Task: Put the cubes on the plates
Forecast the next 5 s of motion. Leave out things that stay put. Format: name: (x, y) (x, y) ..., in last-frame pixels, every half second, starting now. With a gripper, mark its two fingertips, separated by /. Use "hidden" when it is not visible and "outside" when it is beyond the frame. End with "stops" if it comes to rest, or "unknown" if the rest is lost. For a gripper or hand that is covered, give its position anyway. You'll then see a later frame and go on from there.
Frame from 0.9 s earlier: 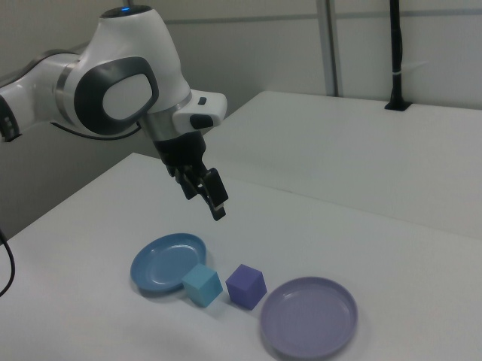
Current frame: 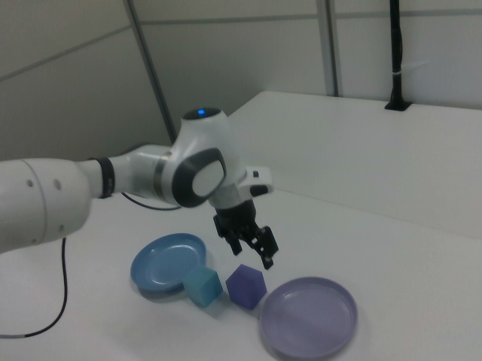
purple cube: (246, 287) (244, 286) (246, 287) (262, 291) (278, 295) (293, 300) (303, 308) (313, 316) stops
light blue cube: (203, 285) (203, 285) (203, 285) (203, 285) (203, 285) (203, 285) (203, 285) (203, 285) (202, 285) (201, 285) (178, 267)
gripper: (268, 266)/(239, 253) (273, 281)/(244, 270) (259, 283)/(231, 273) (256, 291)/(235, 285) (258, 269)/(238, 263) (316, 298)/(294, 289) (309, 284)/(276, 270) (253, 267)/(222, 256) (219, 275)/(189, 265) (211, 288)/(187, 280) (200, 263)/(181, 258)

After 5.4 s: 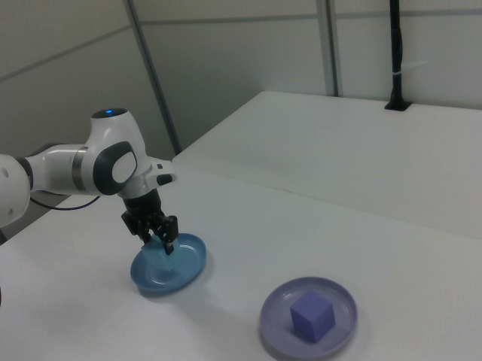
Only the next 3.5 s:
light blue cube: (160, 252) (177, 257) (178, 260) (174, 263) stops
gripper: (171, 252)/(153, 249) (180, 252)/(154, 246) (190, 226)/(162, 218) (209, 224)/(179, 210) (210, 229)/(180, 215) (211, 229)/(181, 214) (215, 227)/(185, 212) (218, 225)/(188, 210)

